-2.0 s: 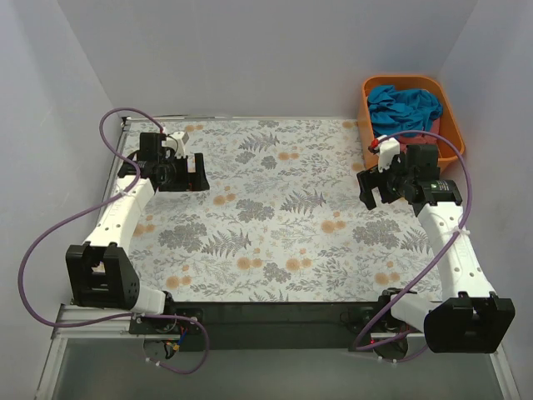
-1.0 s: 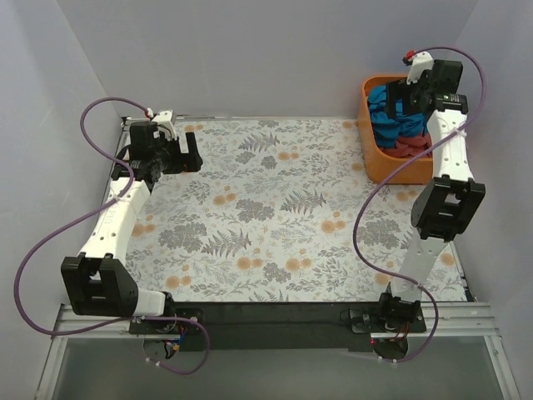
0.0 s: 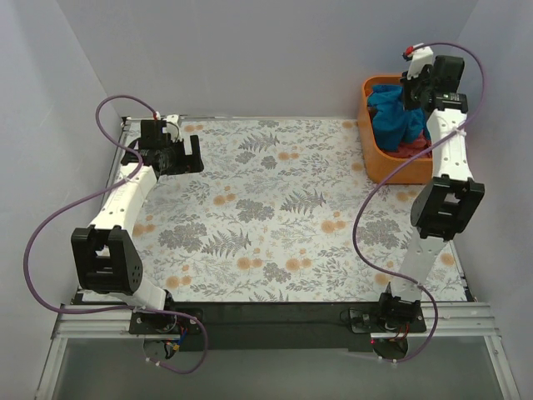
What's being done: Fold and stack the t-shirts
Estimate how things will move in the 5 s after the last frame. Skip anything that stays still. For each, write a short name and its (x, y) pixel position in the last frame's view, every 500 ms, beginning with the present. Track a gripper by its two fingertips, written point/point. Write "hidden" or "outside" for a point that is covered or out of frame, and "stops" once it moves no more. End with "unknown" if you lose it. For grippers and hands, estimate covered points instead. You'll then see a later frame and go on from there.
teal t-shirt: (400, 117) (360, 103) (297, 185) (271, 219) (271, 219) (271, 219) (275, 216) (283, 212) (281, 202) (277, 184) (272, 158)
robot's left gripper: (175, 169)/(204, 166) (173, 161)/(201, 156) (170, 159)/(198, 154) (195, 201)/(217, 203) (218, 215)/(232, 215) (228, 211)/(234, 210) (202, 190)/(203, 190) (213, 205)/(231, 206) (228, 202)/(230, 202) (192, 150)/(193, 150) (175, 100)/(177, 101)
robot's right gripper: (401, 96)/(401, 96) (369, 54)/(369, 54) (300, 139)/(312, 123) (311, 200)/(325, 186) (304, 238)/(313, 227) (302, 236)/(302, 236) (321, 197)/(321, 197) (336, 201)/(336, 201) (342, 190)/(342, 190) (356, 156)/(356, 156) (355, 102)/(355, 102)

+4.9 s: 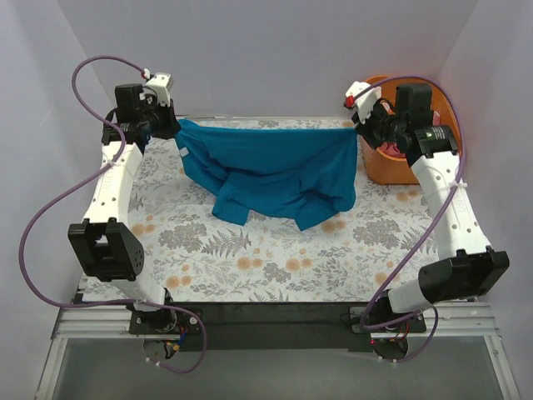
teal t-shirt: (273, 170) (269, 125) (224, 140) (195, 159) (190, 169) (190, 169) (193, 168) (231, 181) (253, 190) (253, 185) (252, 183)
robot's left gripper: (177, 126)/(179, 126) (163, 73)/(165, 73) (155, 125)/(157, 126) (167, 199)/(169, 200) (167, 236)/(168, 237) (165, 237)/(167, 238) (163, 229)/(165, 230) (171, 234)/(175, 236) (171, 223)/(180, 225) (169, 190)/(171, 190) (230, 179)/(235, 183)
robot's right gripper: (357, 130)/(357, 130) (358, 67)/(358, 67) (351, 133)/(351, 133) (292, 161)/(299, 147) (271, 159)/(283, 148) (264, 152)/(274, 145) (272, 154)/(272, 154) (336, 168)/(336, 168) (347, 212)/(347, 212) (346, 212)/(346, 212) (339, 220)/(339, 220)

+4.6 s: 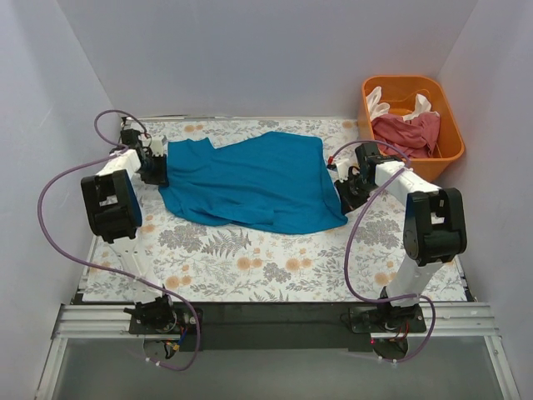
robot's left gripper: (166, 184)/(170, 184) (251, 200)/(254, 206) (238, 218)/(240, 225) (231, 213)/(231, 214) (219, 199)/(222, 204) (232, 215)/(234, 226) (231, 216)/(231, 218) (210, 188)/(214, 192) (218, 183)/(226, 190) (234, 182)/(241, 189) (226, 178)/(227, 179)
robot's right gripper: (343, 213)/(343, 213) (339, 221)/(339, 221) (340, 221)/(340, 221) (343, 220)/(343, 220) (344, 220)/(344, 220) (344, 221)/(344, 221) (344, 221)/(344, 221) (347, 224)/(347, 224) (348, 224)/(354, 220) (341, 216)/(349, 208) (345, 220)/(346, 219)

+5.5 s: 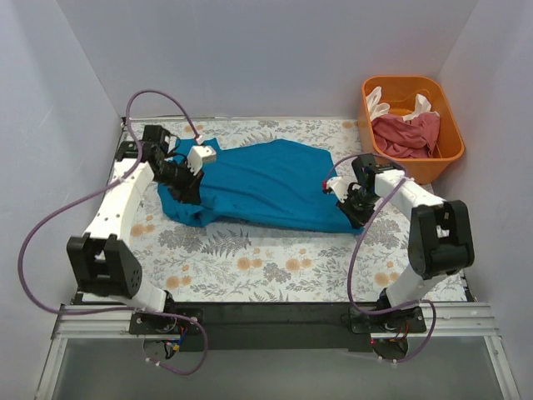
teal t-shirt: (256, 187) (238, 167) (209, 113) (160, 126) (224, 191) (242, 203) (242, 203) (247, 217) stops
robot's left gripper: (200, 201)/(201, 202) (166, 125)/(167, 125) (141, 44)/(143, 44) (165, 64)/(167, 65) (284, 197)/(284, 199) (195, 177)/(204, 182) (170, 192)/(188, 189) (185, 188)/(194, 188) (196, 187)/(197, 188) stops
robot's right gripper: (354, 228)/(354, 228) (350, 148)/(350, 148) (361, 63)/(361, 63) (341, 85)/(356, 74) (333, 147)/(348, 134) (290, 182)/(295, 173) (291, 208)/(292, 204) (292, 242)/(293, 237) (252, 191)/(254, 182) (230, 222)/(233, 211) (229, 214)/(232, 203)

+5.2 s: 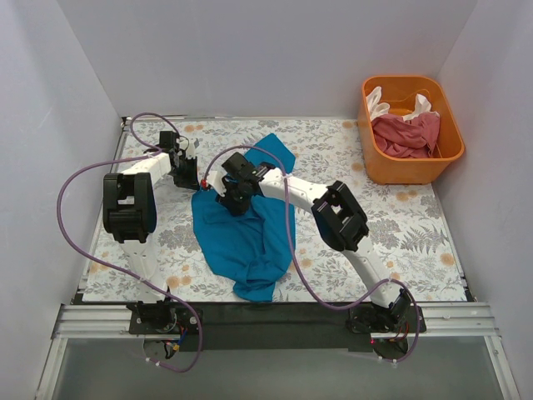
teal t-shirt: (248, 220) (250, 221) (247, 221) (240, 218) (240, 218) (240, 218) (240, 218) (240, 217) (244, 191) (243, 132) (240, 106)
robot's left gripper: (199, 189)/(200, 189) (189, 190)/(190, 190) (157, 183)/(158, 183) (154, 171)/(168, 169) (156, 171)/(170, 168) (156, 176)/(173, 172) (157, 175)/(175, 173) (163, 170)/(165, 170) (166, 157)/(167, 156) (133, 78)/(135, 78) (94, 62)/(97, 62)
robot's right gripper: (233, 214)/(234, 211) (270, 195)/(270, 195) (346, 255)/(346, 255) (320, 190)/(326, 179) (305, 159)/(315, 151) (305, 166)/(315, 158) (309, 162)/(309, 162) (308, 163)/(308, 163) (316, 145)/(316, 145) (349, 71)/(349, 71) (393, 66)/(393, 66)

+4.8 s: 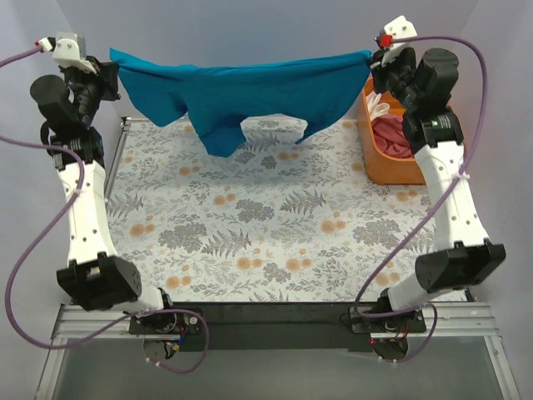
teal t-shirt: (238, 95) (243, 126) (252, 180) (256, 212) (254, 207) (255, 211) (256, 215) (258, 222) (258, 226) (257, 225) (249, 219)
robot's left gripper: (113, 62)/(115, 62) (64, 56)/(68, 56) (84, 74)/(87, 75) (156, 139)/(158, 140) (170, 136)/(171, 136) (174, 152)/(175, 152) (173, 156)/(174, 156) (175, 184)/(177, 185) (181, 207)/(192, 211) (172, 198)/(179, 198) (167, 197)/(172, 196)
robot's right gripper: (369, 58)/(369, 58) (434, 64)/(434, 64) (420, 76)/(420, 76) (352, 128)/(352, 128) (339, 130)/(339, 130) (338, 129)/(338, 129) (342, 132)/(342, 132) (341, 144)/(341, 144) (342, 162)/(346, 157) (338, 150)/(344, 141) (323, 175)/(327, 167)

